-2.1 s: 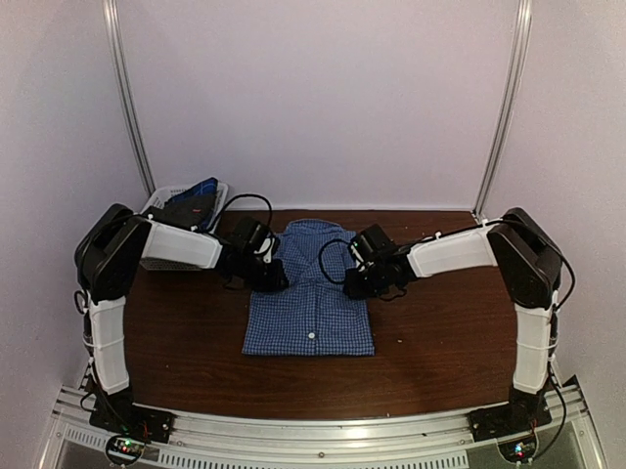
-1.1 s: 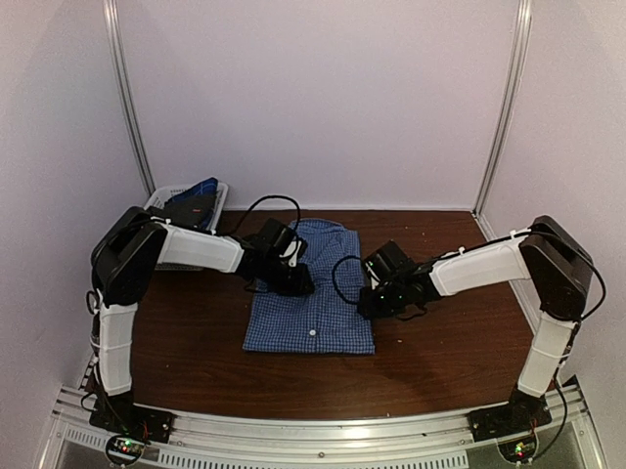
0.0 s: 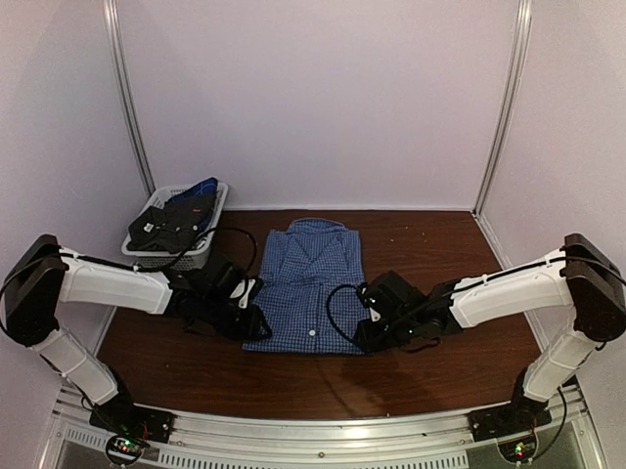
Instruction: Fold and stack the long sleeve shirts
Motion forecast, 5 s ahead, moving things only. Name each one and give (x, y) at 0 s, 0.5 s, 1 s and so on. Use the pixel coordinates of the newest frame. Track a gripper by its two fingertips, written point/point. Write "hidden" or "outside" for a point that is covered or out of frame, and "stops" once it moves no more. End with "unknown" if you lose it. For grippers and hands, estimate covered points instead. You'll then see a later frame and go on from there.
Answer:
blue checkered shirt: (310, 290) (310, 290) (310, 290) (310, 290) (310, 290) (311, 292) (313, 301) (313, 310) (314, 293) (317, 286) (321, 325)
robot's left gripper: (261, 334)/(271, 334) (247, 345)/(256, 345) (238, 350)/(249, 350) (240, 352)/(251, 352) (245, 351)/(253, 350) (251, 352)/(251, 352) (250, 356)/(251, 356) (242, 374)/(243, 374) (256, 257)/(256, 257) (277, 258)/(277, 258) (265, 293)/(265, 293)
robot's right gripper: (355, 341)/(365, 339) (367, 352)/(378, 351) (365, 354)/(375, 354) (362, 354)/(371, 353) (362, 354)/(371, 353) (366, 355)/(369, 354) (372, 363)/(372, 363) (377, 377)/(377, 377) (369, 250)/(369, 250) (356, 256)/(356, 256) (380, 297)/(380, 297)

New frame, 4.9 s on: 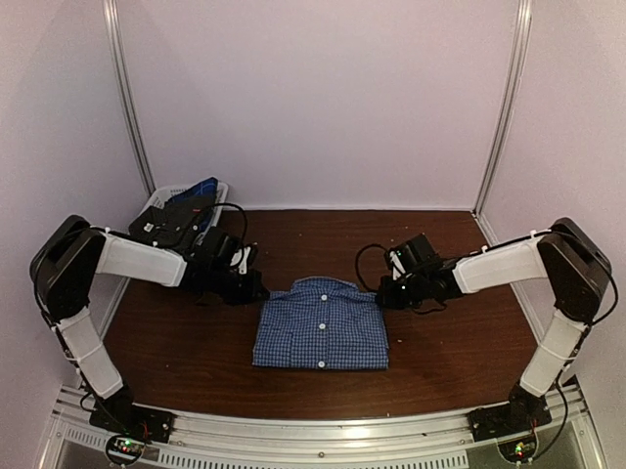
blue checkered shirt: (321, 326) (322, 315) (322, 314) (323, 311) (325, 309) stops
robot's left gripper: (267, 295)/(267, 295) (263, 279)/(267, 278) (262, 270)/(272, 268) (306, 282)/(311, 281) (308, 283)/(313, 283) (291, 270)/(296, 270) (274, 271)/(280, 271) (278, 277)/(284, 277) (277, 271)/(283, 270) (268, 266)/(278, 266) (255, 308)/(267, 305)
robot's right gripper: (377, 299)/(377, 299) (379, 278)/(381, 279) (365, 278)/(377, 278) (341, 284)/(351, 283) (345, 281)/(355, 281) (353, 282)/(362, 282) (355, 281)/(364, 282) (360, 269)/(370, 270) (371, 281)/(381, 282) (378, 275)/(388, 276) (365, 312)/(375, 311)

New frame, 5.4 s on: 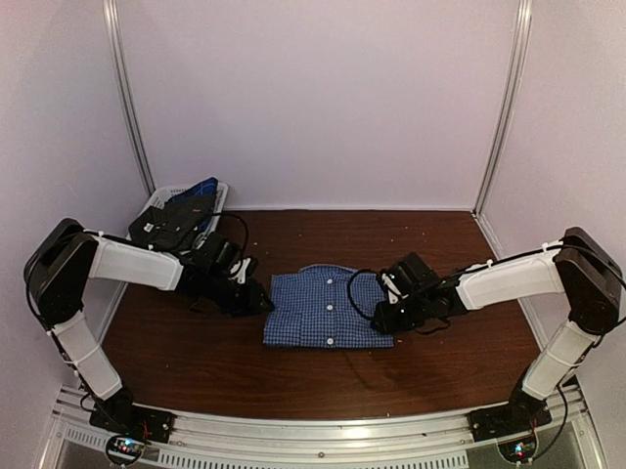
blue checkered shirt: (329, 308) (329, 308) (330, 308) (307, 310) (282, 304) (270, 300) (265, 292) (264, 283) (263, 275) (290, 285) (317, 295)
robot's left gripper: (261, 312)/(273, 309) (272, 317)/(282, 315) (279, 313)/(279, 313) (255, 301)/(255, 301) (235, 285)/(236, 284) (230, 278)/(230, 278) (244, 246)/(245, 246) (267, 245)/(268, 244) (282, 252)/(282, 251) (371, 293)/(387, 293) (303, 261)/(322, 257)
robot's right gripper: (372, 325)/(383, 324) (375, 325)/(385, 324) (375, 317)/(386, 316) (348, 295)/(358, 294) (323, 316)/(331, 316) (307, 321)/(314, 321) (277, 311)/(283, 312) (261, 303)/(268, 305) (298, 277)/(303, 280) (384, 265)/(396, 270) (379, 291)/(395, 295)

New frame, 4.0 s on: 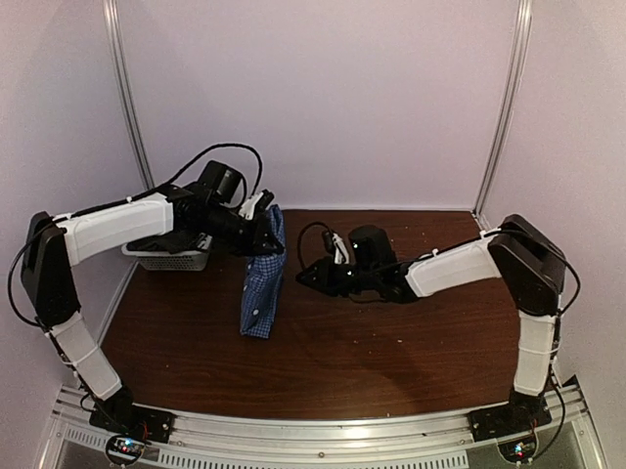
blue checkered shirt: (263, 275) (290, 285) (317, 295) (330, 300) (329, 300) (317, 294) (317, 295) (333, 304) stops
robot's left gripper: (282, 252)/(282, 251) (371, 293)/(387, 293) (303, 261)/(322, 257) (266, 296)/(285, 293) (277, 299)/(294, 295) (289, 297)/(290, 297) (269, 288)/(293, 288) (279, 290)/(294, 290) (296, 285)/(307, 285) (296, 285)/(306, 285) (296, 274)/(307, 274)
robot's right gripper: (298, 277)/(303, 280) (384, 265)/(396, 270) (379, 291)/(395, 295) (365, 301)/(382, 303) (364, 304)/(374, 304) (355, 299)/(355, 299) (368, 302)/(368, 302) (375, 293)/(389, 293) (368, 309)/(377, 309) (368, 312)/(378, 312) (382, 301)/(389, 303)

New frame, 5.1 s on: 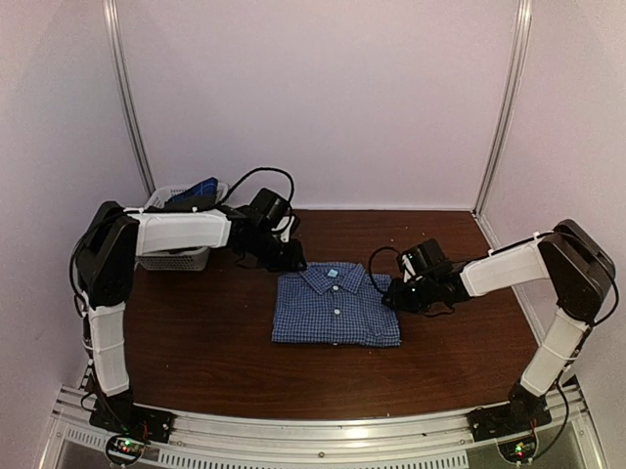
blue checkered shirt: (335, 305) (335, 305) (335, 305) (345, 297) (377, 270) (406, 246) (426, 237) stops
robot's left gripper: (294, 268)/(305, 268) (281, 267)/(293, 267) (274, 274)/(286, 274) (271, 272)/(282, 271) (270, 269)/(281, 268) (272, 270)/(282, 270) (282, 273)/(292, 272) (286, 268)/(297, 267) (276, 249)/(296, 249) (259, 241)/(290, 241) (263, 260)/(296, 264)
robot's right gripper: (382, 301)/(390, 302) (383, 293)/(399, 295) (374, 287)/(390, 288) (377, 282)/(378, 282) (411, 240)/(412, 240) (434, 219)/(435, 219) (454, 211)/(455, 211) (445, 209)/(471, 198) (426, 204)/(459, 200) (376, 243)/(412, 242) (372, 247)/(407, 249)

